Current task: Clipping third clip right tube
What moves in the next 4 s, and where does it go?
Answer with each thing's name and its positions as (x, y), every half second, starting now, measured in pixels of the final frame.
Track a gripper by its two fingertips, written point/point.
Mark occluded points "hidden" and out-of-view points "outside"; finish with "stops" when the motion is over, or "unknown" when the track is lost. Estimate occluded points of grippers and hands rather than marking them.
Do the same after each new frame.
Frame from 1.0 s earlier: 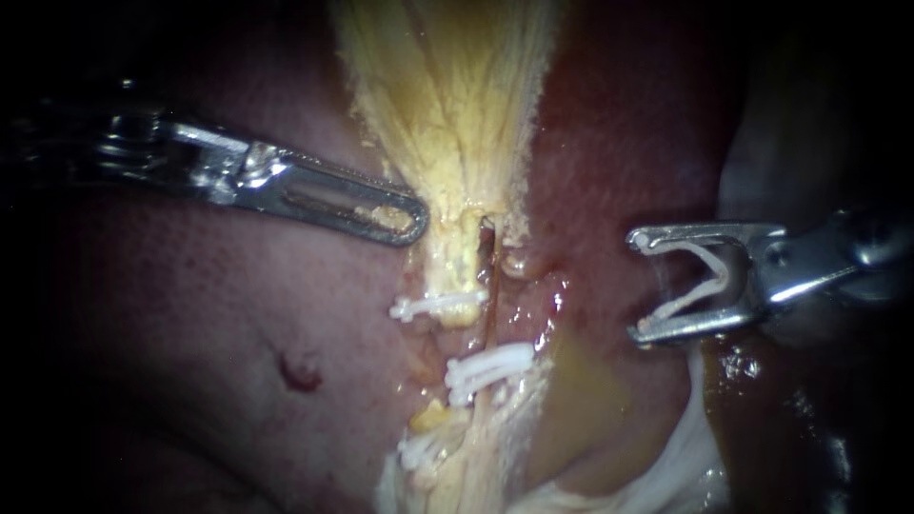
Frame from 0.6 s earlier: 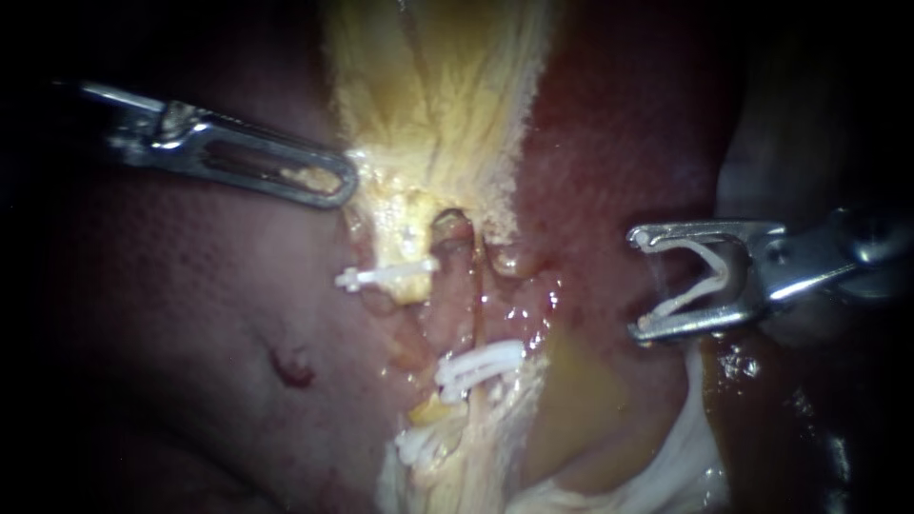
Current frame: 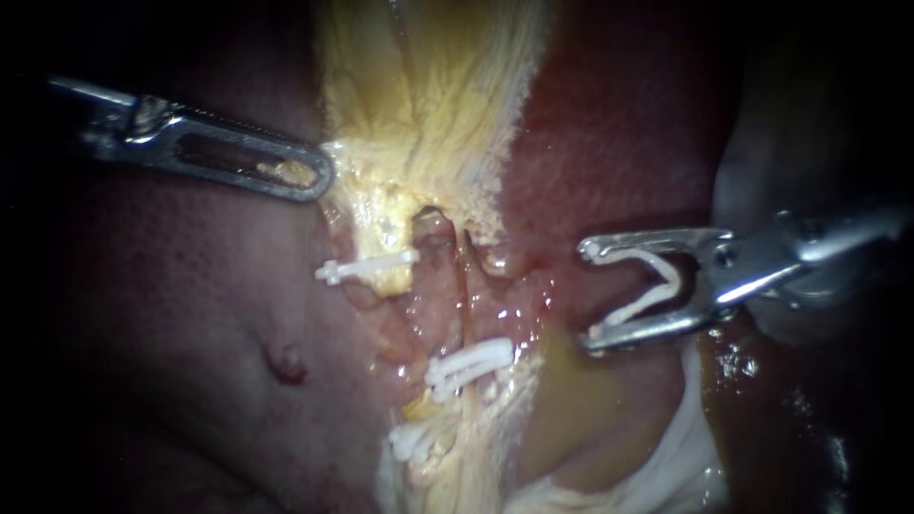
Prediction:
white surgical clip: (637, 287) (540, 268) (508, 261) (475, 271) (474, 275) (477, 290) (479, 281) (481, 272) (483, 267)
right gripper: (581, 248)/(583, 343) (496, 234)/(488, 308) (464, 228)/(458, 303) (426, 242)/(426, 311) (422, 246)/(423, 314) (416, 262)/(426, 333) (419, 263)/(426, 315) (422, 265)/(427, 297) (424, 266)/(427, 286)

